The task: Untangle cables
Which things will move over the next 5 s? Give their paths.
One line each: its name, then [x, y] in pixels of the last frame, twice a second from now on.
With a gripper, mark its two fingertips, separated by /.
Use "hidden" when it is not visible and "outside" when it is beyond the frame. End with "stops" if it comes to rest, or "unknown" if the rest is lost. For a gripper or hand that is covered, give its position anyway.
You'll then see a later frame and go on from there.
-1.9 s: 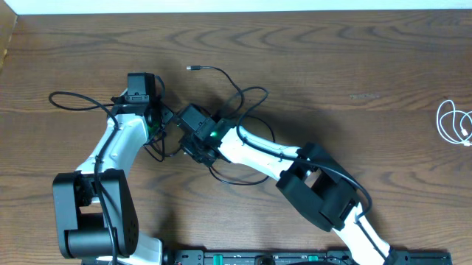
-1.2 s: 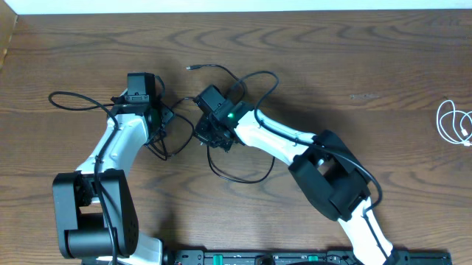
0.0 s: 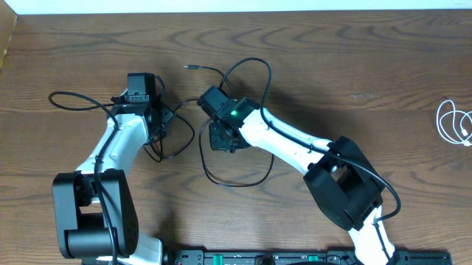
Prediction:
robot's right gripper: [224, 143]/[224, 143] [219, 154]/[220, 154] [210, 155]/[231, 151] [205, 161]/[225, 153] [202, 170]/[218, 162] [209, 170]/[216, 166] [209, 173]/[211, 172] [206, 173]/[211, 169] [202, 174]/[212, 167] [202, 181]/[207, 176] [205, 182]/[209, 178]

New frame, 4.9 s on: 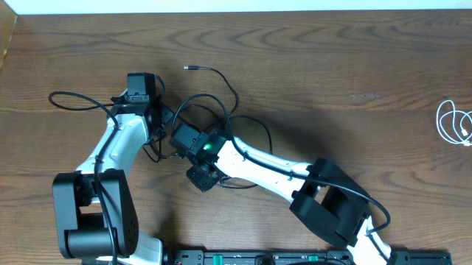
long black cable: [232, 133] [232, 133] [232, 131] [243, 134] [271, 146] [299, 158] [328, 162] stops
robot's right gripper: [204, 181]/[208, 178] [207, 180]/[207, 180] [207, 179]/[207, 179] [192, 146]/[192, 146] [218, 88]/[218, 88] [341, 42]/[341, 42] [350, 46]/[379, 44] [302, 87]/[334, 83] [309, 111]/[320, 114] [308, 142]/[314, 149] [301, 154]/[305, 161]

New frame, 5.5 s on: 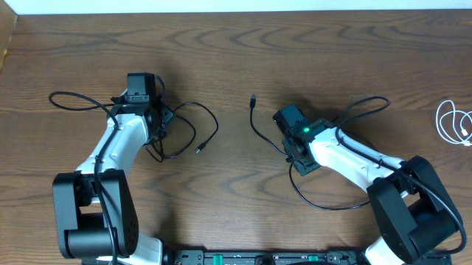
long black cable: [328, 162] [328, 160] [338, 133] [365, 101] [415, 110] [405, 116] stops
coiled black cable: [178, 132] [178, 132] [178, 132] [178, 132] [178, 132] [178, 132] [178, 132] [178, 132] [183, 133] [189, 134] [196, 135]
robot's left gripper: [149, 130]/[164, 114] [149, 130]/[164, 114] [149, 130]/[164, 114] [149, 130]/[164, 114] [149, 130]/[164, 114] [149, 130]/[164, 114] [156, 125]/[157, 124] [170, 125]/[171, 124] [183, 136]/[199, 130] [207, 140]/[223, 140] [219, 142]/[223, 142]
robot's right gripper: [296, 154]/[301, 162] [298, 154]/[298, 154] [313, 125]/[313, 125] [363, 92]/[363, 92] [408, 99]/[408, 99] [403, 93]/[412, 107] [379, 99]/[391, 114] [329, 110]/[345, 121] [293, 125]/[314, 132] stops

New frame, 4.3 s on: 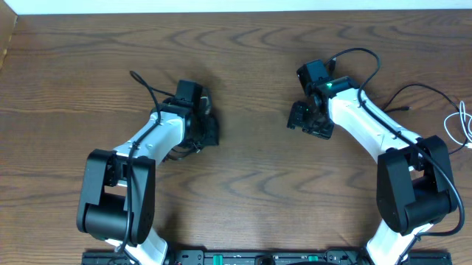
coiled black cable: [186, 133] [193, 135] [198, 136] [199, 137] [199, 137] [199, 137] [199, 137] [199, 137] [199, 137] [206, 136] [214, 135]
robot's left gripper: [201, 139]/[218, 138] [213, 141]/[223, 141] [227, 143]/[228, 144] [228, 144]/[236, 145] [180, 113]/[193, 111] [139, 131]/[171, 115] stops
robot's right gripper: [292, 125]/[313, 132] [292, 125]/[313, 132] [292, 125]/[313, 132] [292, 124]/[313, 131] [288, 122]/[316, 132] [289, 119]/[310, 125] [262, 120]/[262, 120] [224, 97]/[228, 97] [208, 118]/[226, 113] [231, 124]/[244, 121] [251, 122]/[268, 116]

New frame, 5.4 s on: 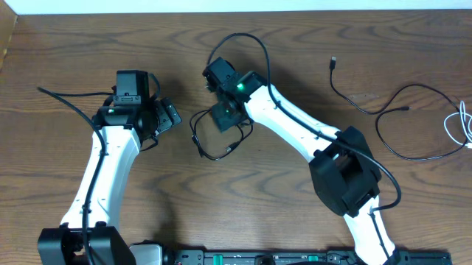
robot's right gripper: [215, 125]/[233, 115] [207, 137]/[224, 129] [228, 136]/[234, 136] [229, 139]/[233, 141] [228, 141]/[230, 142] [235, 126]/[239, 129] [228, 138]/[232, 142] [228, 139]/[234, 144] [235, 141]/[238, 146] [247, 131]/[249, 133] [255, 126]/[258, 126]

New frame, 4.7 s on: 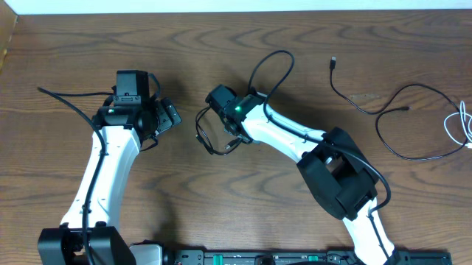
coiled black cable: [224, 129] [228, 129] [228, 130] [228, 130] [232, 132] [237, 134] [242, 136] stops
robot's right gripper: [247, 128]/[249, 128] [251, 120]/[251, 120] [217, 146]/[228, 140] [220, 134]/[231, 129] [237, 135]/[248, 136] [245, 137]/[245, 137] [268, 134]/[268, 134] [260, 108]/[260, 108] [268, 108]/[268, 108] [261, 112]/[271, 110] [253, 118]/[263, 115]

